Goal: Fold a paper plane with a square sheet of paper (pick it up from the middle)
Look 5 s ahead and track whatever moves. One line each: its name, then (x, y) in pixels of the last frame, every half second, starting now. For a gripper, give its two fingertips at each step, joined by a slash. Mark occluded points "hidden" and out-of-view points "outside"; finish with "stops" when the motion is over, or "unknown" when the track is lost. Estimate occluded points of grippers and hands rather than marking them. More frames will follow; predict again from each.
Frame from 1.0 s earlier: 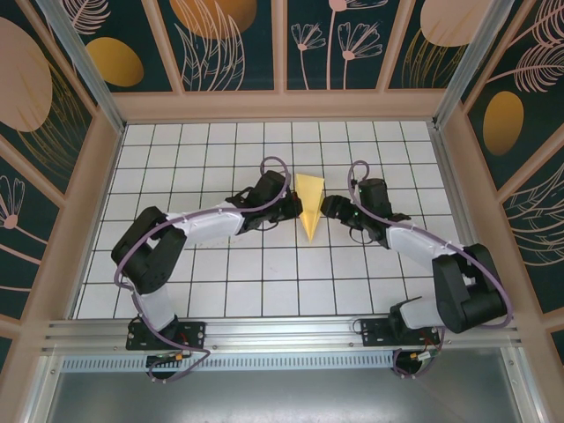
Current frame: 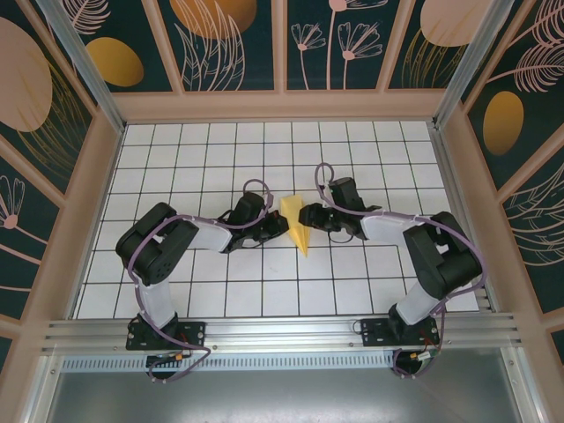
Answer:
yellow paper plane: (297, 221) (297, 221) (297, 222) (299, 222) (302, 220) (303, 214) (299, 206) (287, 189) stops
robot's left gripper: (288, 226)/(289, 226) (288, 228)/(288, 227) (288, 228)/(289, 228) (286, 229)/(289, 227) (254, 218)/(268, 211) (241, 222)/(263, 211) (232, 219)/(258, 207) (225, 220)/(252, 209) (225, 217)/(252, 207) (191, 180)/(221, 168) (132, 208)/(161, 190)
robot's right gripper: (300, 217)/(309, 220) (296, 224)/(307, 227) (294, 233)/(304, 235) (297, 234)/(302, 235) (309, 229)/(309, 229) (306, 227)/(308, 227) (301, 211)/(302, 211) (290, 194)/(291, 194) (284, 193)/(291, 193) (303, 144)/(330, 150) (401, 174)/(429, 191)

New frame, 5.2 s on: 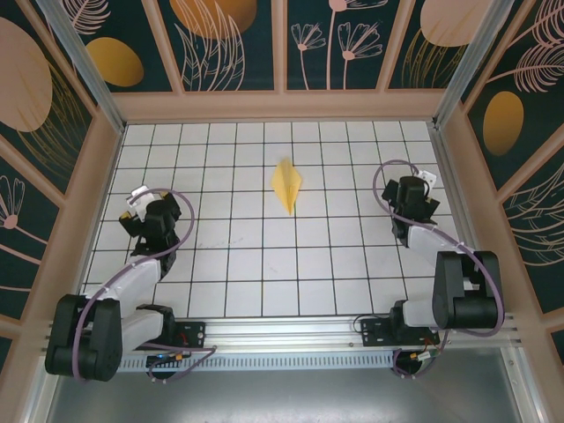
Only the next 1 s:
robot's left gripper: (130, 212)/(160, 196) (144, 200)/(176, 193) (151, 195)/(182, 190)
robot's right gripper: (398, 185)/(426, 198) (387, 186)/(416, 194) (381, 190)/(410, 195)

